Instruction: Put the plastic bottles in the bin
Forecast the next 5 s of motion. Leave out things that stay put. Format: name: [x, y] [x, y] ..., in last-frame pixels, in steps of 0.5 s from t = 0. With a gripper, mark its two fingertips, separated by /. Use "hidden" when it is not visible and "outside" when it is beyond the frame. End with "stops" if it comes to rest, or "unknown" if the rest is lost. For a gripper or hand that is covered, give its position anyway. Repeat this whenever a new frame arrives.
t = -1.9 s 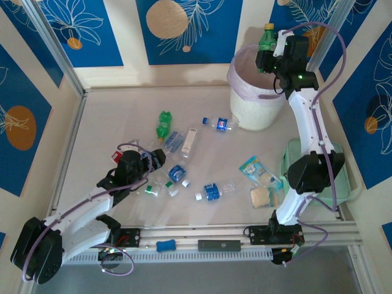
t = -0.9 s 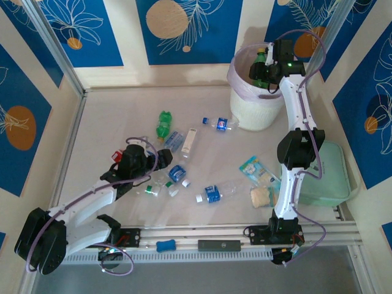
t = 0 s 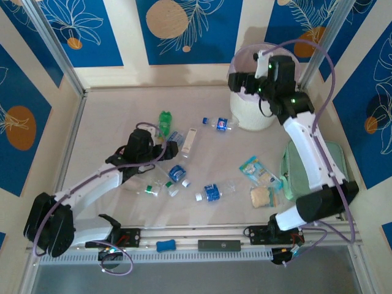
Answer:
clear bottle with white label: [189, 143] [189, 143] [189, 143] [189, 144] [188, 144] [190, 144] [193, 143] [196, 142] [202, 141] [224, 113] [255, 68]
robot's left gripper: [156, 147]/[174, 146] [177, 143]/[193, 145] [180, 145]/[197, 150] [181, 148]/[195, 153] [183, 149]/[193, 152] [189, 144]/[198, 147] [190, 150]/[198, 153] [191, 151]/[199, 154] [186, 145]/[201, 152] [170, 146]/[189, 150] [153, 150]/[174, 150]
robot's right gripper: [234, 76]/[258, 75] [226, 122]/[245, 126] [222, 131]/[238, 138] [222, 131]/[238, 138] [223, 131]/[239, 139] [207, 129]/[222, 136] [194, 127]/[207, 132] [192, 130]/[202, 133] [196, 129]/[204, 132] [222, 99]/[231, 101] [262, 45]/[274, 47]

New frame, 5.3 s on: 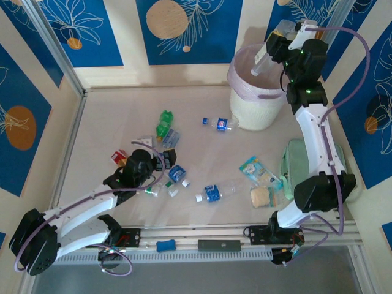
clear bottle with white label: [272, 48] [266, 62] [260, 72] [257, 77] [254, 82] stops
blue-label bottle with white cap: [217, 192] [217, 192] [217, 192] [217, 192] [217, 192] [217, 192] [217, 192] [217, 193] [217, 193] [211, 176] [200, 151]
robot's left gripper: [151, 150]/[172, 150] [153, 151]/[173, 152] [156, 153]/[177, 154] [164, 152]/[183, 155] [183, 154]/[201, 164] [202, 171]/[215, 187] [210, 182]/[220, 201] [209, 186]/[217, 203] [210, 189]/[216, 202] [211, 178]/[218, 189] [196, 149]/[206, 153]
robot's right gripper: [276, 34]/[289, 36] [267, 49]/[279, 51] [256, 64]/[268, 67] [253, 55]/[274, 60] [249, 73]/[271, 78] [235, 127]/[253, 133] [235, 125]/[252, 133] [234, 125]/[252, 133] [237, 122]/[255, 131] [237, 122]/[255, 131] [224, 118]/[238, 124]

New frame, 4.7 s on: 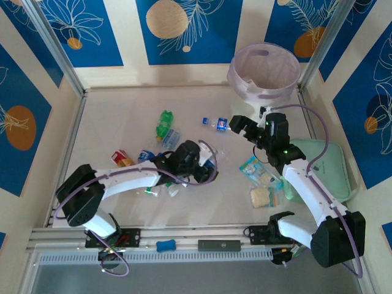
blue-label bottle with white cap: [208, 165] [194, 142] [196, 141] [197, 141] [203, 140] [228, 105] [255, 68] [262, 58] [255, 71] [247, 75] hidden
robot's left gripper: [207, 163]/[216, 172] [194, 145]/[203, 147] [199, 144]/[206, 146] [200, 145]/[207, 147] [196, 145]/[208, 148] [170, 143]/[186, 142] [155, 153]/[172, 149] [155, 155]/[172, 150] [155, 156]/[172, 152] [153, 156]/[170, 151] [143, 152]/[160, 146]
robot's right gripper: [233, 120]/[250, 128] [214, 120]/[226, 124] [199, 126]/[209, 127] [194, 125]/[200, 126] [198, 126]/[205, 127] [223, 99]/[233, 99] [257, 49]/[270, 50] [262, 40]/[274, 42] [252, 60]/[266, 63] [248, 50]/[267, 52] [217, 87]/[236, 83]

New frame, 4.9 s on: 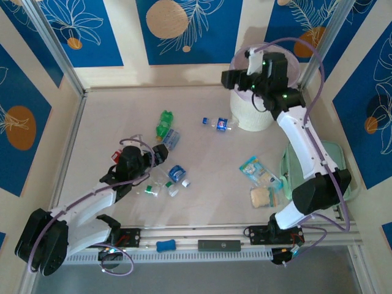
small Pepsi bottle with blue cap: [219, 124] [219, 124] [219, 124] [220, 127] [217, 134] [214, 135] [213, 136] [205, 115] [234, 84] [261, 61] [263, 68]
robot's left gripper: [146, 153]/[163, 147] [132, 151]/[149, 143] [128, 154]/[144, 144] [129, 155]/[145, 146] [130, 155]/[146, 146] [132, 155]/[147, 145] [132, 154]/[147, 144] [132, 155]/[147, 145] stops
robot's right gripper: [225, 74]/[245, 71] [195, 119]/[212, 111] [198, 119]/[215, 109] [204, 129]/[220, 119] [208, 140]/[224, 130] [210, 143]/[224, 135] [212, 141]/[221, 137] [205, 126]/[213, 123] [223, 91]/[231, 90] [260, 63]/[270, 64] [263, 67]/[273, 68]

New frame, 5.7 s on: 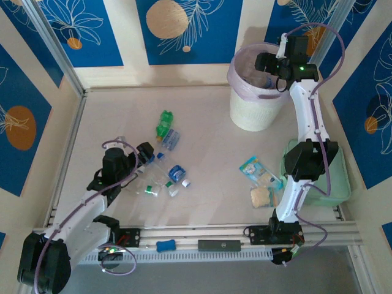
bottle with red and gold label: hidden hidden [124, 162] [124, 162] [124, 161] [123, 160] [125, 148] [132, 136] [149, 134] [160, 132] [165, 129]
robot's left gripper: [134, 155]/[149, 145] [133, 151]/[149, 142] [121, 149]/[141, 141] [107, 158]/[127, 147] [113, 164]/[129, 154] [118, 161]/[127, 154] [114, 145]/[123, 139] [128, 131]/[134, 125] [148, 127]/[153, 123] [161, 125]/[164, 121] [166, 126]/[169, 122]
robot's right gripper: [261, 62]/[279, 65] [243, 74]/[264, 76] [215, 120]/[233, 121] [207, 125]/[224, 126] [207, 124]/[225, 126] [209, 124]/[227, 126] [202, 125]/[218, 125] [169, 139]/[180, 134] [156, 145]/[165, 142] [156, 144]/[163, 142] [160, 145]/[164, 143]

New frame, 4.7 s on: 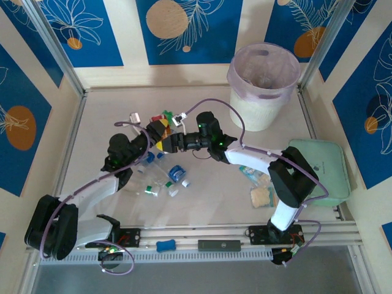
bottle with red and gold label: [162, 131] [167, 128] [190, 117] [223, 82] [255, 50] [260, 52] [257, 70] [259, 81] hidden [259, 84] [259, 84]
robot's left gripper: [164, 125]/[167, 121] [166, 128]/[171, 121] [147, 133]/[157, 125] [146, 149]/[160, 140] [160, 148]/[175, 142] [153, 148]/[170, 142] [150, 148]/[167, 143] [137, 152]/[156, 146] [120, 175]/[141, 165] [116, 196]/[133, 179] [124, 193]/[135, 174]
robot's right gripper: [158, 144]/[164, 142] [162, 142]/[167, 140] [179, 135]/[187, 134] [212, 95]/[222, 93] [253, 53]/[266, 52] [249, 59]/[261, 59] [247, 71]/[263, 71] [241, 67]/[264, 67] [211, 108]/[233, 103] [199, 121]/[219, 115] [200, 121]/[220, 115]

